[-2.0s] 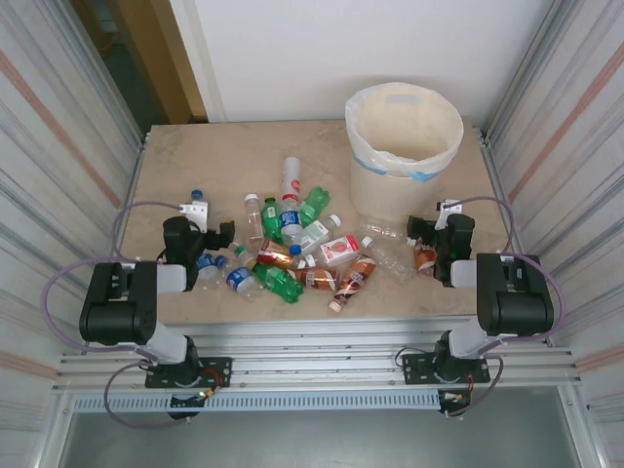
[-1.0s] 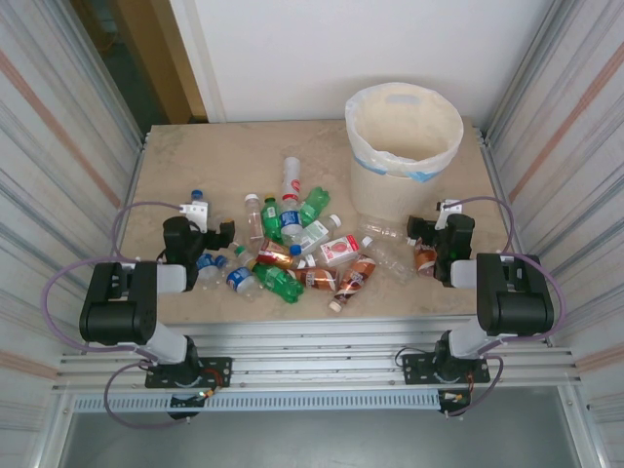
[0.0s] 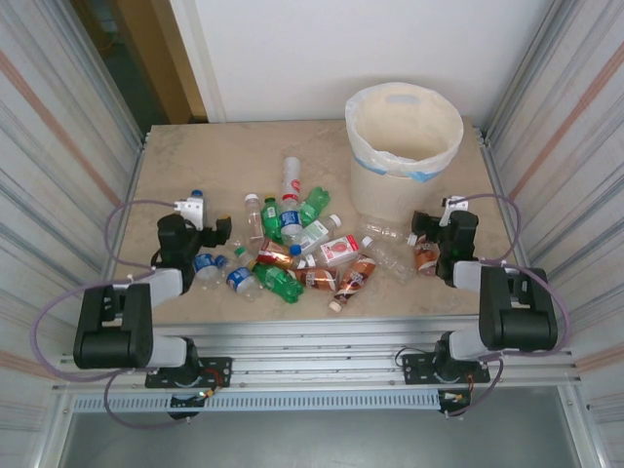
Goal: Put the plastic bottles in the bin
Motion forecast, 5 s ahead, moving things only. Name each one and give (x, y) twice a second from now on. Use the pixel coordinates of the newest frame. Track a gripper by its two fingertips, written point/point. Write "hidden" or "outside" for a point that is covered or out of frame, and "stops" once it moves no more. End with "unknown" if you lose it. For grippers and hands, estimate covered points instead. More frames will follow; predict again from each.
clear water bottle with pale blue label: (196, 216) (196, 216) (196, 216) (196, 216) (191, 218) (206, 206) (238, 184) (279, 172) (303, 179) (306, 178) (354, 110)
robot's left gripper: (192, 212)/(225, 216) (170, 199)/(204, 193) (172, 226)/(200, 211) (176, 226)/(205, 212) (179, 230)/(200, 220) (181, 229)/(195, 223) (195, 197)/(211, 193) (275, 181)/(290, 188) (303, 189)/(315, 200) (297, 184)/(317, 201) (252, 180)/(286, 196)
robot's right gripper: (422, 212)/(454, 216) (444, 204)/(478, 212) (452, 198)/(488, 212) (447, 197)/(484, 210) (441, 197)/(478, 209) (437, 187)/(475, 197) (418, 166)/(458, 172) (339, 159)/(366, 155) (309, 155)/(326, 153) (310, 151)/(318, 150) (366, 87)/(376, 88)

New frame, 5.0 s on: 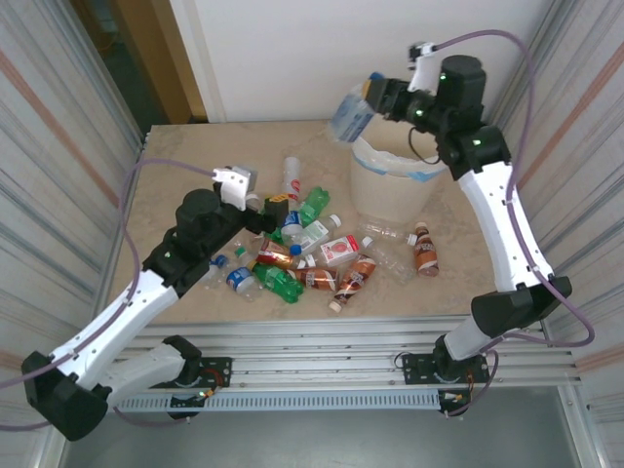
clear water bottle with pale blue label: (354, 110) (408, 118) (398, 145) hidden hidden hidden hidden hidden hidden hidden hidden
clear Pepsi bottle with blue cap: (205, 265) (205, 265) (205, 265) (205, 265) (205, 265) (198, 268) (194, 266) (208, 221) (272, 193) (300, 181) (309, 173)
robot's left gripper: (251, 180)/(285, 196) (202, 212)/(238, 207) (184, 253)/(217, 238) (186, 272)/(214, 255) (191, 279)/(213, 264) (192, 284)/(209, 270) (190, 280)/(205, 267) (204, 237)/(222, 230) (276, 199)/(294, 205) (297, 186)/(314, 195) (298, 187)/(314, 196)
robot's right gripper: (368, 86)/(378, 87) (421, 90)/(431, 94) (399, 126)/(411, 128) (394, 114)/(418, 117) (405, 107)/(433, 109) (394, 114)/(426, 113) (390, 121)/(425, 120) (382, 129)/(419, 128) (348, 137)/(376, 137) (305, 152)/(321, 153) (305, 147)/(312, 147)

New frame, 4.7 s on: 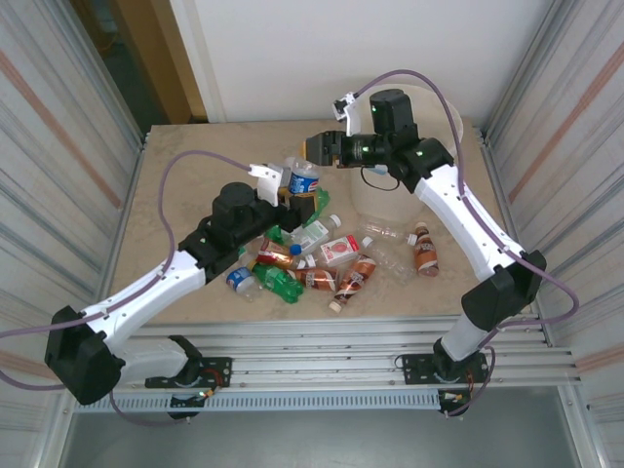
clear Pepsi bottle with blue cap: (304, 180) (311, 168) (340, 147) (402, 113) (387, 140) hidden hidden hidden hidden hidden hidden
robot's left gripper: (298, 187)/(315, 196) (289, 182)/(319, 197) (261, 188)/(295, 200) (243, 201)/(278, 207) (237, 204)/(272, 207) (233, 210)/(268, 211) (230, 213)/(265, 212) (219, 214)/(254, 209) (211, 220)/(244, 210) (211, 225)/(243, 214) (209, 226)/(241, 214)
robot's right gripper: (302, 150)/(315, 151) (306, 146)/(313, 146) (359, 98)/(367, 99) (416, 79)/(426, 82) (387, 113)/(397, 113) (375, 138)/(386, 138) (375, 127)/(396, 127) (413, 100)/(443, 100) (452, 195)/(485, 204) (426, 252)/(454, 267) (424, 249)/(449, 264)

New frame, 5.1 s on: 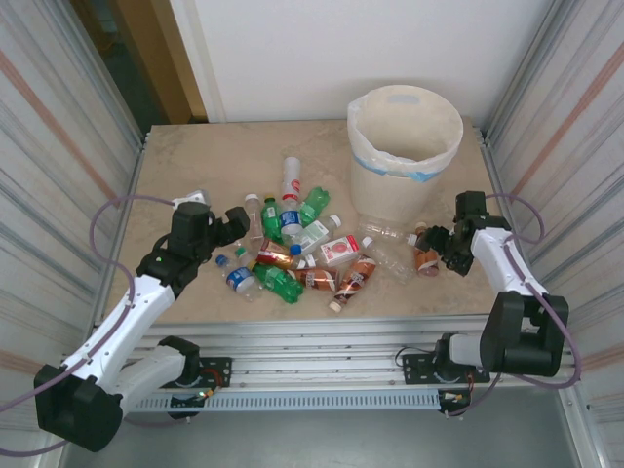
brown coffee bottle: (425, 251) (434, 252) (439, 254) (460, 209) (464, 152) (426, 122) (408, 121) (404, 135) hidden hidden hidden
robot's right gripper: (423, 249)/(448, 264) (419, 250)/(439, 263) (423, 255)/(440, 266) (443, 232)/(460, 243) (456, 134)/(477, 141) (406, 110)/(426, 110) (397, 137)/(415, 134) (393, 148)/(411, 145) (391, 148)/(416, 144) (391, 119)/(421, 113) (344, 138)/(380, 129)

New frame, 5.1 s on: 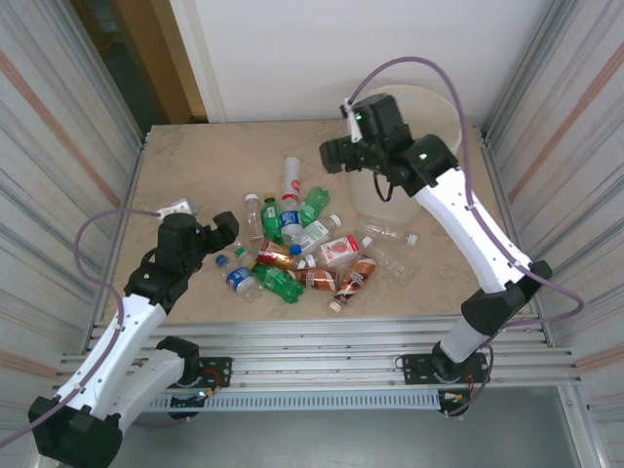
clear bottle with dark blue label: (291, 224) (291, 224) (292, 224) (293, 224) (295, 224) (327, 190) (380, 133) (407, 115) (417, 124) (416, 137) (411, 147)
robot's right gripper: (330, 150)/(366, 139) (283, 203)/(314, 194) (274, 222)/(303, 216) (281, 222)/(306, 218) (285, 225)/(302, 222) (282, 205)/(298, 201) (352, 116)/(370, 114) (409, 105)/(427, 105) (409, 125)/(425, 122) (410, 144)/(426, 140) (404, 152)/(427, 146)

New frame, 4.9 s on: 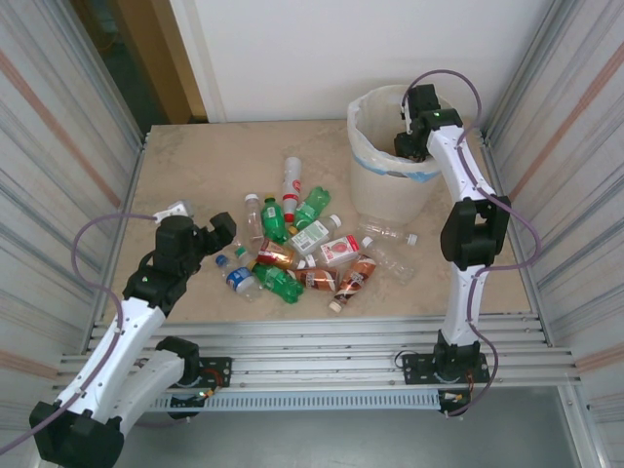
clear bottle with green and white label: (233, 239) (233, 239) (233, 239) (233, 239) (233, 240) (231, 240) (224, 226) (231, 211) (246, 201) (257, 196) (271, 181)
robot's left gripper: (197, 234)/(227, 219) (194, 238)/(224, 222) (192, 241)/(221, 223) (208, 240)/(234, 224) (214, 238)/(237, 223) (218, 233)/(231, 222) (206, 219)/(219, 208) (215, 198)/(228, 187) (230, 188)/(240, 176) (238, 185)/(247, 174) (230, 184)/(249, 167)
robot's right gripper: (405, 152)/(426, 147) (399, 149)/(428, 142) (391, 112)/(429, 105) (389, 120)/(431, 113) (395, 130)/(438, 126) (389, 132)/(431, 127) (367, 139)/(408, 132) (281, 192)/(309, 181) (252, 215)/(272, 208) (247, 216)/(257, 213) (260, 212)/(270, 208)

